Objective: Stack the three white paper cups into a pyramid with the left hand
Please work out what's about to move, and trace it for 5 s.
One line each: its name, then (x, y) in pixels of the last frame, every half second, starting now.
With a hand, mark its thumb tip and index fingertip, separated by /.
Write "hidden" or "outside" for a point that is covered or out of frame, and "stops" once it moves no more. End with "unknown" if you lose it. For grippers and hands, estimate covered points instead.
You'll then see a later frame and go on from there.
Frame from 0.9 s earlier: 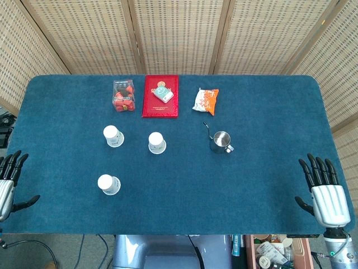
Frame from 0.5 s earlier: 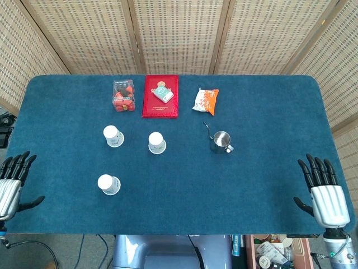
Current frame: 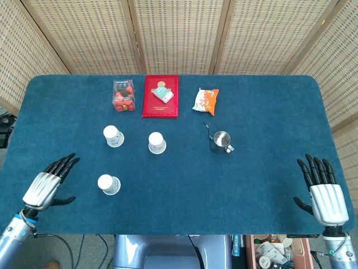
white paper cup: (109, 184) (109, 184) (111, 183) (120, 160) (129, 140) (133, 135) (134, 138) (135, 141) stops
left robot hand: (76, 198)/(79, 159) (97, 194)/(108, 166) (105, 191)/(112, 171) (114, 168)/(120, 147) (124, 147)/(128, 127) (130, 142)/(133, 122) (131, 145)/(134, 125) (130, 148)/(136, 115) (110, 148)/(114, 112) (110, 144)/(114, 117) (114, 140)/(115, 122)
right robot hand: (294, 198)/(298, 160) (296, 197)/(300, 159) (296, 197)/(300, 159) (296, 196)/(300, 158) (298, 194)/(303, 156) (300, 193)/(306, 155) stops

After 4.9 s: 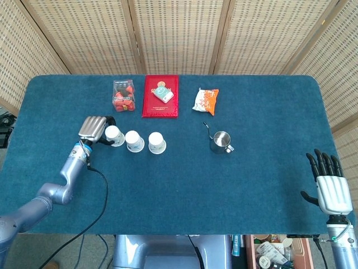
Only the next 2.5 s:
white paper cup: (115, 136) (114, 123) (130, 125) (141, 131) (142, 133) (145, 132)
left robot hand: (114, 142)/(115, 124) (113, 130)/(113, 112) (128, 133)/(129, 114) (139, 139)/(141, 120) (141, 140)/(143, 122) (145, 142)/(150, 105)
right robot hand: (301, 192)/(307, 154) (301, 192)/(307, 154) (302, 192)/(309, 153) (306, 192)/(313, 153) (308, 191)/(317, 152) (308, 191)/(318, 152)

